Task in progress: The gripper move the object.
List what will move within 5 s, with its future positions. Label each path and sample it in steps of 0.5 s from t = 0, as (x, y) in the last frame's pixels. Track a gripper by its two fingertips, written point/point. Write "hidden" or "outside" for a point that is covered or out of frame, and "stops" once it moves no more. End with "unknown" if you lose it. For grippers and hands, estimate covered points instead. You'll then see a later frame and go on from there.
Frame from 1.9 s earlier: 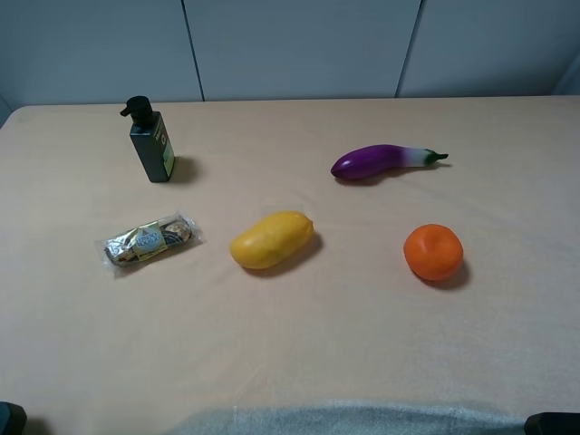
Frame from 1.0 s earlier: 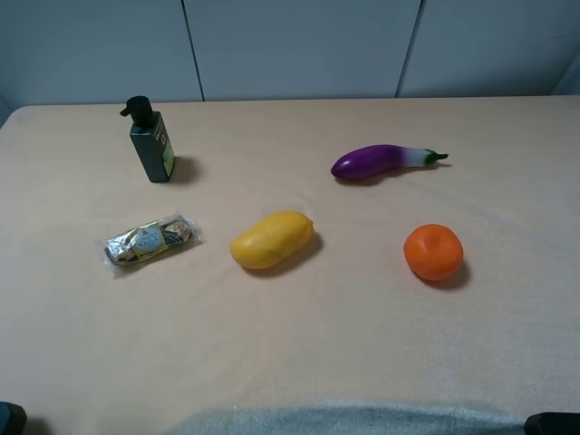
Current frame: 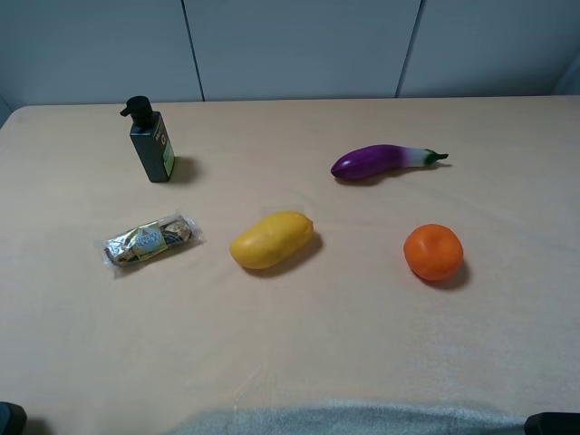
black robot gripper: outside outside outside (0, 94)/(36, 96) (27, 91)/(80, 93) (74, 92)/(127, 92) (86, 105)/(139, 103) (98, 121)/(150, 117) (113, 135)/(162, 130) (122, 142)/(170, 136) (126, 144)/(173, 138)

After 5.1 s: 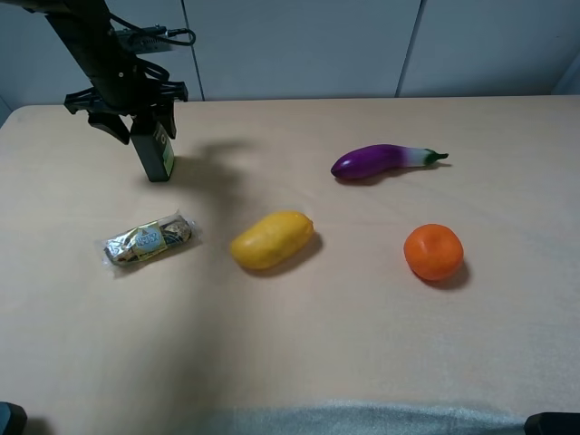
dark green pump bottle: (150, 141) (150, 141) (150, 141) (151, 141) (151, 141) (151, 141) (132, 130) (104, 106) (73, 86) (43, 120) (35, 147)
black robot gripper: (127, 144)/(174, 139) (129, 144)/(173, 139) (134, 143)/(168, 139) (138, 142)/(166, 140) (139, 142)/(166, 140) (139, 143)/(166, 140) (117, 130)/(149, 130) (85, 102)/(124, 106) (49, 80)/(95, 85) (17, 119)/(67, 125) (9, 150)/(59, 154)

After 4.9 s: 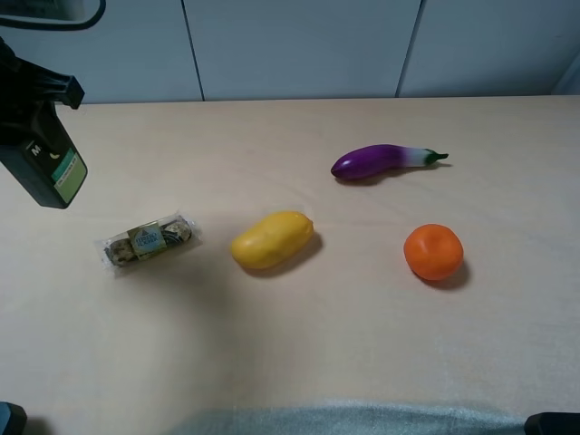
dark green pump bottle: (34, 146) (40, 155) (46, 146) (118, 120) (193, 97) (265, 107) (299, 115) (303, 124) (305, 131) stops
black robot gripper: (7, 148)/(58, 152) (15, 161)/(65, 160) (24, 152)/(72, 150) (97, 119)/(138, 123) (175, 91)/(210, 100) (249, 99)/(280, 110) (283, 108)/(313, 119) (288, 118)/(317, 129) (291, 126)/(318, 136) stops

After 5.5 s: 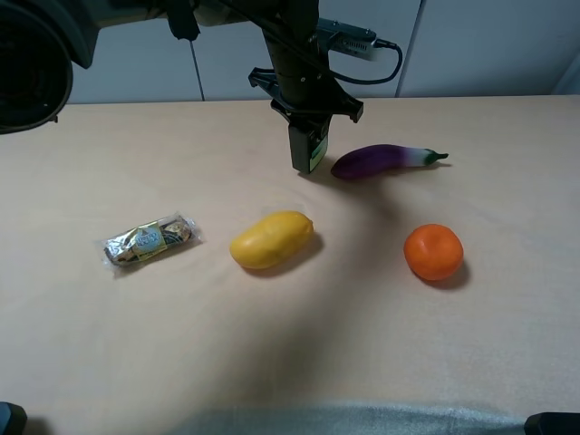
black robot gripper: (295, 128)/(322, 139) (293, 125)/(326, 137) (289, 122)/(332, 138) (282, 98)/(328, 115) (274, 74)/(324, 92) outside outside outside outside outside outside

